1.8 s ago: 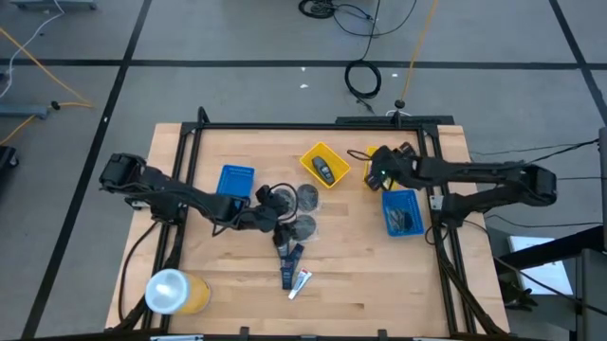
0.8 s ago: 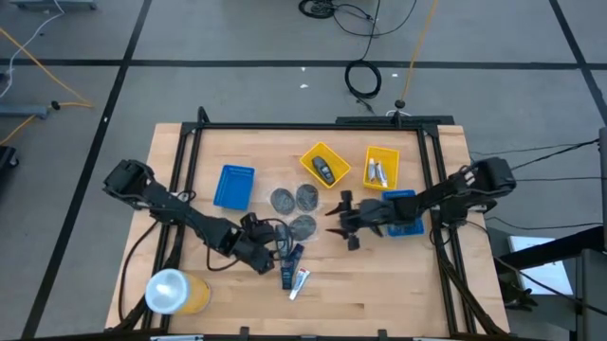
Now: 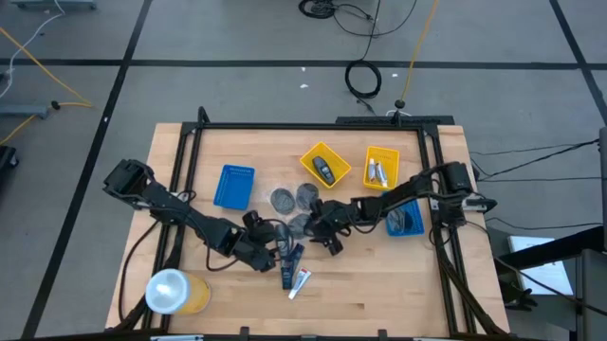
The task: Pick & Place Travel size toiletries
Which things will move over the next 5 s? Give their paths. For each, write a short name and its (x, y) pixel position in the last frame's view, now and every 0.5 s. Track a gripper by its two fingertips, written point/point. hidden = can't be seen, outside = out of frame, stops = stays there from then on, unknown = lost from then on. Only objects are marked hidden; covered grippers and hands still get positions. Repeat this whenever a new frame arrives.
wrapped round gray pad: (301, 225) (306, 217) (344, 218) (398, 210) (395, 208) (390, 209) (391, 210) (395, 209) (398, 208) (399, 210) hidden
robot's left gripper: (274, 229)/(281, 247) (294, 219)/(297, 239) (289, 206)/(296, 225) (288, 207)/(295, 226) (286, 212)/(293, 231) stops
robot's right gripper: (309, 236)/(304, 224) (309, 224)/(309, 223) (343, 215)/(343, 215) (402, 209)/(402, 209) (397, 206)/(397, 206) (391, 209)/(391, 209) (393, 212)/(393, 212) (403, 208)/(403, 208) (402, 212)/(402, 212) (401, 221)/(403, 220) (389, 216)/(397, 211)

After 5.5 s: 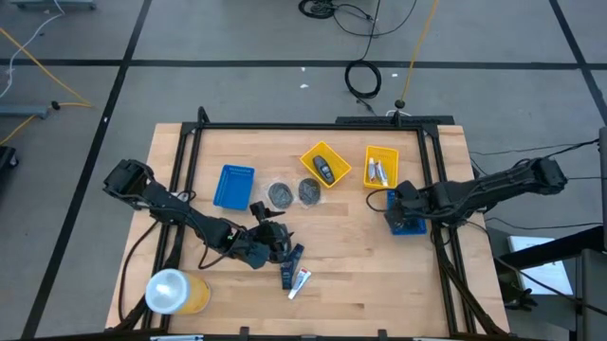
dark blue tube: (286, 275) (286, 275) (286, 275) (286, 275) (286, 275) (286, 277) (286, 278) (285, 278) (286, 278) (286, 278) (276, 259)
robot's left gripper: (287, 212)/(294, 231) (287, 212)/(294, 231) (285, 211)/(293, 229) (271, 254)/(279, 269) (283, 272)/(294, 280) (272, 267)/(285, 276) (262, 265)/(276, 274) (261, 255)/(273, 269) (288, 269)/(276, 285) (295, 272)/(283, 287) (283, 274)/(280, 278)
robot's right gripper: (397, 209)/(398, 209) (374, 199)/(375, 198) (343, 219)/(343, 216) (324, 234)/(323, 221) stops

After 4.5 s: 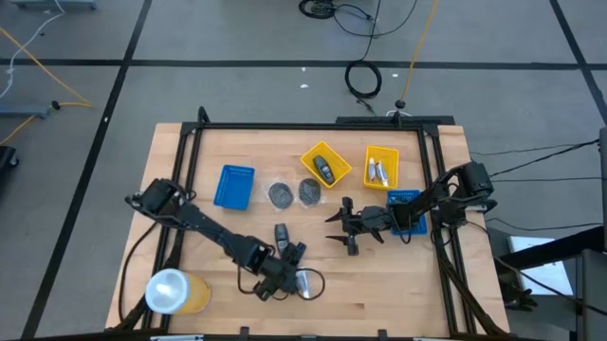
dark blue tube: (286, 278) (276, 259) (266, 240) (254, 218) (242, 195) (237, 187) stops
dark blue tube: (295, 257) (295, 257) (295, 257) (295, 257) (295, 257) (295, 257) (295, 257) (295, 257) (298, 255) (303, 246) (307, 219)
robot's left gripper: (295, 272)/(283, 287) (283, 274)/(280, 278) (254, 221)/(255, 224) (227, 180)/(230, 182) (231, 183)/(237, 186) (245, 183)/(254, 191) (285, 211)/(291, 223) (289, 214)/(296, 226) (277, 208)/(285, 219) (273, 207)/(281, 219) (293, 207)/(299, 219)
robot's right gripper: (324, 236)/(323, 222) (324, 236)/(323, 222) (324, 235)/(324, 222) (325, 236)/(324, 222) (325, 236)/(324, 222) (325, 236)/(324, 222) (324, 237)/(323, 223) (307, 252)/(301, 235) (301, 257)/(293, 244) (310, 244)/(307, 237) (313, 224)/(314, 216)

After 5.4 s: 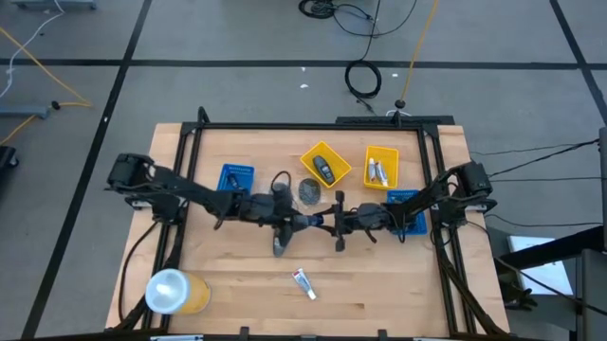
wrapped round gray pad: (309, 191) (309, 191) (309, 191) (309, 191) (309, 191) (309, 191) (309, 191) (309, 190) (307, 186) (321, 218) (396, 207)
dark blue tube: (307, 221) (285, 213) (262, 206) (251, 199) (243, 191) stops
robot's left gripper: (304, 216)/(308, 226) (310, 226)/(311, 233) (282, 216)/(282, 217) (225, 192)/(226, 192) (219, 188)/(227, 192) (242, 182)/(253, 192) (273, 201)/(279, 213) stops
robot's right gripper: (313, 224)/(313, 216) (313, 225)/(313, 216) (315, 226)/(315, 214) (314, 226)/(314, 214) (314, 226)/(314, 214) (314, 226)/(314, 214) (310, 224)/(309, 213) (305, 208)/(304, 197) (309, 200)/(309, 200) (325, 219)/(325, 219) (400, 202)/(400, 202)

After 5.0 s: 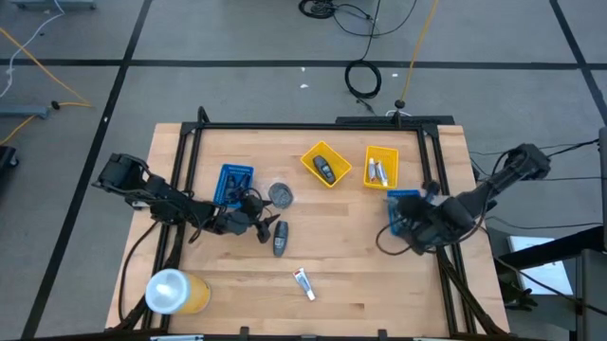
robot's left gripper: (274, 203)/(281, 215) (274, 201)/(281, 213) (274, 201)/(281, 213) (274, 201)/(281, 213) (274, 202)/(281, 213) (274, 202)/(281, 213) (274, 201)/(281, 213) (274, 201)/(281, 213) (275, 208)/(280, 220) (271, 233)/(273, 246) (289, 233)/(289, 246)
robot's right gripper: (400, 202)/(400, 202) (419, 208)/(419, 208) (407, 215)/(407, 215) (406, 209)/(412, 203) (400, 219)/(402, 215) (400, 209)/(406, 202) (398, 213)/(400, 211) (363, 215)/(364, 207) (323, 236)/(320, 221) (296, 240)/(293, 221) (304, 237)/(304, 219)

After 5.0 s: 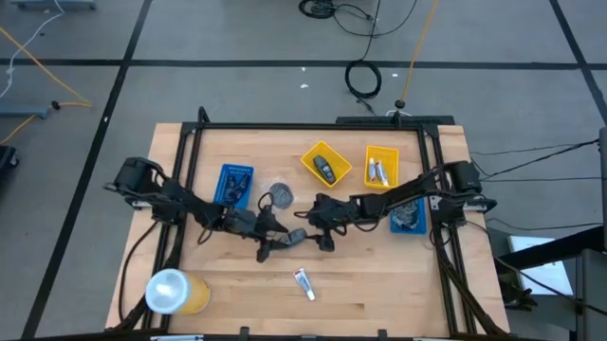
small gray bottle: (290, 239) (291, 241) (300, 221) (322, 164) (322, 169) stops
white toothpaste tube: (303, 283) (303, 283) (303, 283) (303, 283) (303, 283) (303, 283) (303, 283) (305, 282) (312, 278) (333, 251) (329, 249)
robot's left gripper: (289, 233)/(289, 246) (282, 221)/(284, 234) (279, 217)/(283, 230) (279, 216)/(283, 229) (279, 216)/(283, 229) (279, 216)/(283, 229) (280, 216)/(284, 228) (283, 205)/(288, 218) (282, 213)/(286, 227) stops
robot's right gripper: (304, 237)/(304, 219) (296, 252)/(290, 235) (301, 230)/(300, 217) (325, 163)/(333, 154) (325, 166)/(333, 157) (325, 159)/(335, 147) (310, 219)/(309, 201) (307, 276)/(303, 259) (300, 294)/(297, 276) (321, 263)/(322, 247) (328, 258)/(330, 244)

